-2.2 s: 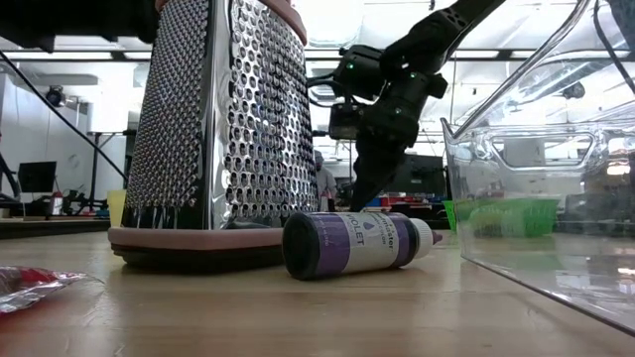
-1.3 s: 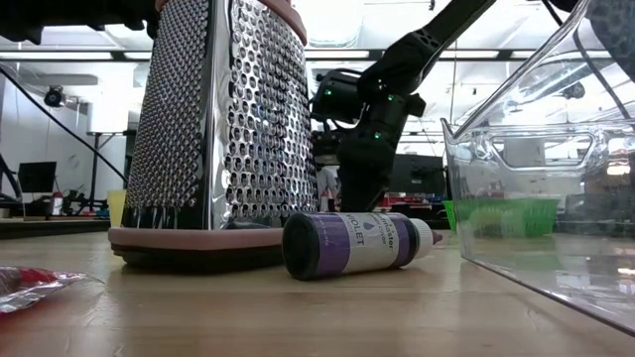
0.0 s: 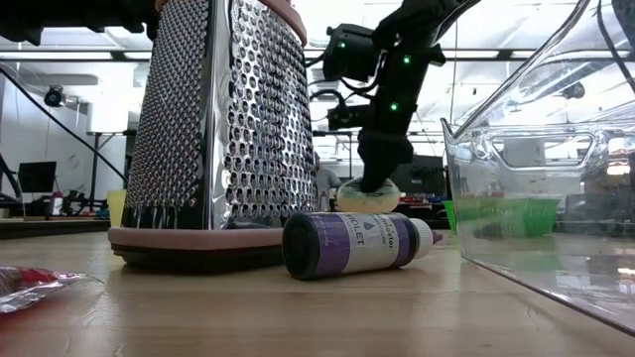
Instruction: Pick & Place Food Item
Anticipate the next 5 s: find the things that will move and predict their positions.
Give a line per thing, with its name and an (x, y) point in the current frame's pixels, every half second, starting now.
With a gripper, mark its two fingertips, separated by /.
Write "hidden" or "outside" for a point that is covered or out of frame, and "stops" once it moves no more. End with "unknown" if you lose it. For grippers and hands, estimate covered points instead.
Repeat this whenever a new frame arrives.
round yellowish pastry: (368, 196) (391, 190) (414, 154) (465, 160) (485, 178) (487, 179) (496, 186) (493, 196) (490, 205) (486, 209) (484, 210)
robot's right gripper: (365, 197)/(365, 197) (389, 186)/(389, 186) (408, 152)/(408, 152) (465, 151)/(465, 151) (476, 171)/(476, 171) (487, 180)/(487, 180) (490, 189)/(490, 189) (490, 213)/(490, 213) (488, 208)/(491, 207) (485, 208)/(494, 206) (479, 200)/(488, 197)

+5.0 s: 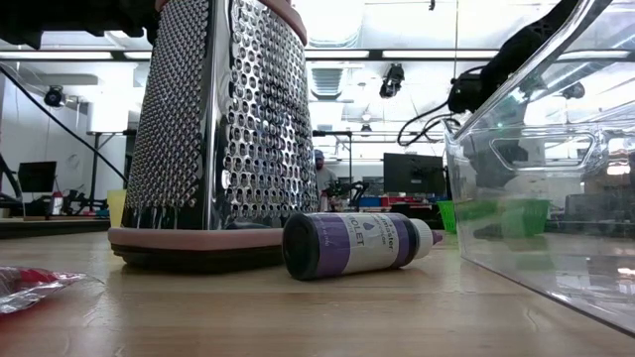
clear plastic bin: (559, 180) (559, 180) (559, 180) (559, 180) (559, 180) (559, 180) (559, 180) (567, 182) (576, 185) stops
robot's left gripper: (213, 9)/outside (213, 9)/outside (213, 11)/outside (213, 14)/outside (213, 16)/outside (214, 37)/(200, 18) (214, 41)/(202, 23) stops
robot's right gripper: (479, 200)/(488, 197) (493, 200)/(502, 195) (478, 186)/(486, 186) (445, 159)/(445, 164) (437, 109)/(422, 121) (421, 86)/(387, 101) (414, 117)/(368, 133) (436, 185)/(389, 190) (455, 224)/(405, 222) (434, 233)/(393, 227) (435, 231)/(392, 226)

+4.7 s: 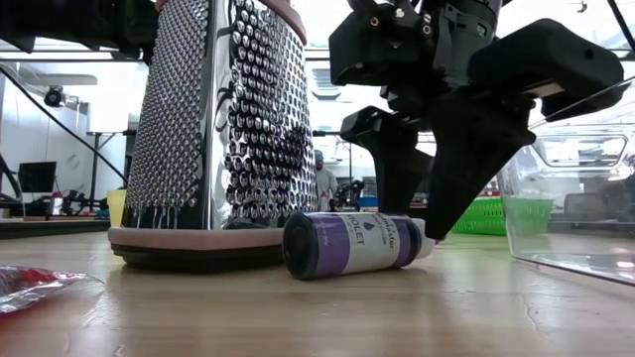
violet food coloring bottle: (358, 244) (358, 244) (353, 243) (344, 233) (344, 235) (347, 240) (349, 244) (345, 243) (348, 228) (354, 204) (371, 156)
robot's right gripper: (433, 232)/(392, 226) (433, 231)/(394, 227) (418, 231)/(395, 228) (404, 226)/(404, 226) (412, 202)/(405, 203) (421, 199)/(380, 205) (426, 255)/(381, 251) (403, 262)/(382, 256) (404, 262)/(388, 258) (406, 212)/(394, 207) (420, 160)/(409, 154)

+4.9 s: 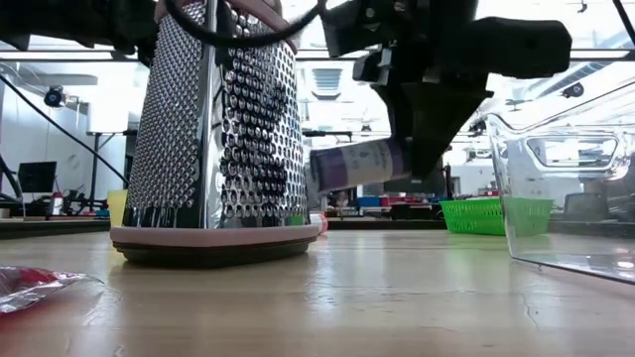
violet food coloring bottle: (369, 162) (378, 134) (355, 54) hidden hidden hidden hidden hidden hidden hidden hidden
robot's left gripper: (208, 40)/(196, 21) (207, 41)/(195, 22) (207, 45)/(195, 27) (206, 8)/outside outside outside outside (273, 7)/outside (276, 7)/outside (277, 6)/outside (277, 0)/outside
robot's right gripper: (418, 170)/(407, 165) (412, 136)/(404, 128) (381, 65)/(377, 58) (336, 6)/(335, 0) (312, 12)/(311, 8) (310, 19)/(310, 15) (311, 25)/(311, 22) (310, 26)/(309, 22) (308, 25)/(308, 21) stops

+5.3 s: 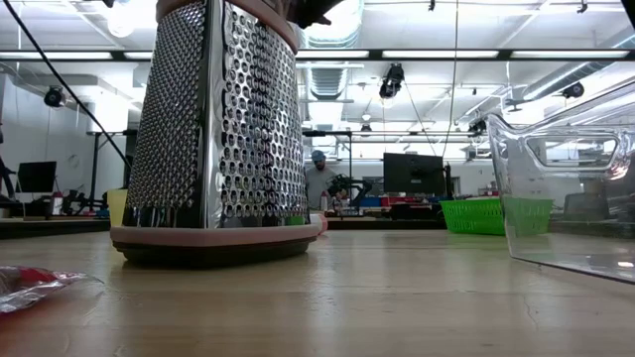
robot's left gripper: (276, 0)/outside (248, 8)/(250, 2) outside outside outside outside outside outside outside outside outside
robot's right gripper: (302, 24)/(302, 21) (297, 13)/(301, 11) outside outside outside outside outside outside outside outside/(248, 1) (266, 28)/(264, 30)

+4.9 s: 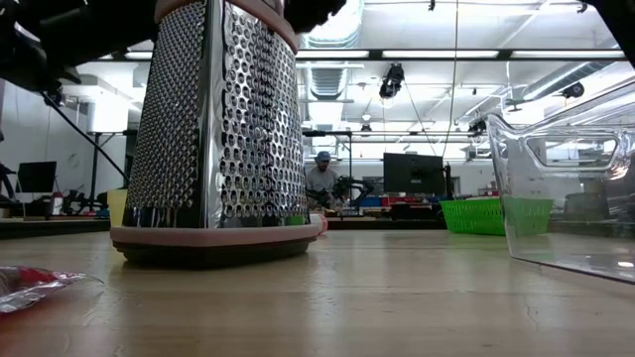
yellow container: (179, 214) (179, 214) (179, 214) (179, 214) (179, 214) (179, 214) (228, 214) (248, 214) (251, 214) (256, 214) (256, 214)
pink-capped food coloring bottle: (313, 224) (313, 224) (313, 224) (313, 224) (313, 224) (313, 224) (325, 225) (330, 225) (327, 225) stops
robot's right gripper: (265, 31)/(264, 33) (296, 74)/(294, 74) (323, 142)/(318, 139) (324, 155)/(318, 151) (316, 155)/(311, 150) (316, 155)/(310, 150) (317, 181)/(309, 176) (307, 181)/(298, 176) (316, 184)/(305, 181) (317, 184)/(305, 182) (304, 185)/(288, 177)

